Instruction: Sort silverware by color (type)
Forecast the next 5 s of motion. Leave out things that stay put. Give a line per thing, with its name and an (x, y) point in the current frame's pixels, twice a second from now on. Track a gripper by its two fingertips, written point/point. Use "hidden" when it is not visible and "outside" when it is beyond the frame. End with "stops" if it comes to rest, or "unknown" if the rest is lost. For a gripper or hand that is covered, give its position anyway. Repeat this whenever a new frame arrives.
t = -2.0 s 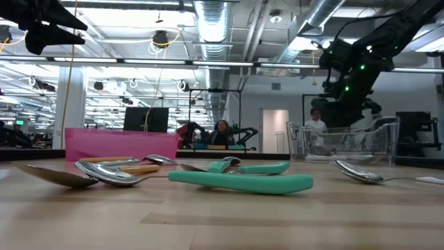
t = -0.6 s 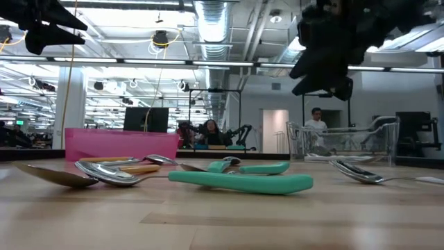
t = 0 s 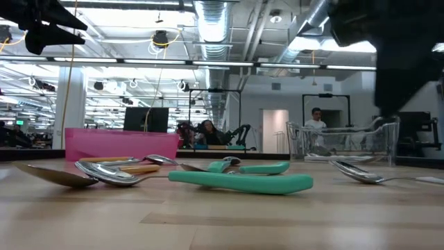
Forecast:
white-handled spoon: (409, 178) (409, 178) (394, 172) (378, 165) (309, 89) (299, 61) (305, 70) (308, 88) (322, 109) (344, 133) (347, 135)
robot's right gripper: (373, 109)/(379, 118) (410, 158)/(418, 162) (443, 204)/outside (375, 172)/(376, 172) (284, 85)/(285, 86) (289, 54)/(289, 54) (295, 65)/(296, 65) (293, 82)/(294, 82) (316, 109)/(317, 109) (334, 131)/(335, 131) (336, 132)/(339, 133)

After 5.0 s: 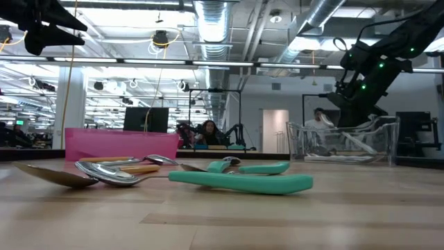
white-handled spoon: (347, 135) (345, 142) (342, 150) (340, 158) stops
robot's right gripper: (336, 132)/(339, 133) (332, 129)/(340, 131) (304, 92)/(311, 99) (379, 86)/(386, 100) outside outside outside outside (353, 142)/(360, 145) (434, 109)/(435, 110) outside

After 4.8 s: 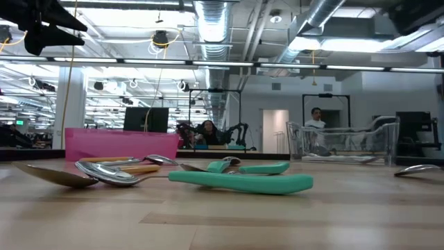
green-handled spoon: (430, 170) (430, 170) (430, 170) (430, 170) (430, 170) (419, 168) (404, 164) (335, 132) (231, 80) (126, 28) hidden
robot's right gripper: outside outside outside outside (441, 154)/outside outside outside (292, 120)/(293, 120) (202, 30)/(202, 30) outside outside

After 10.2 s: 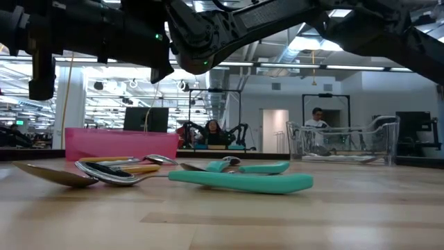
robot's right gripper: outside outside outside outside outside outside outside outside/(17, 75) (158, 75)/(168, 79) (270, 49)/(271, 51) (283, 70)/(288, 77)

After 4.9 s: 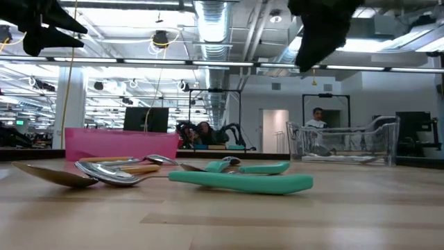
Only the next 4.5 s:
green-handled spoon: (239, 169) (239, 169) (240, 169) (245, 169) (252, 170) (256, 170) (230, 138) (192, 54) hidden hidden
robot's right gripper: (295, 67)/(300, 72) (251, 112)/(255, 117) (236, 160)/(230, 161) (251, 184)/(241, 181) (256, 201)/(250, 197) (254, 200)/(252, 198) (215, 147)/(214, 147) (161, 37)/(162, 41) outside outside

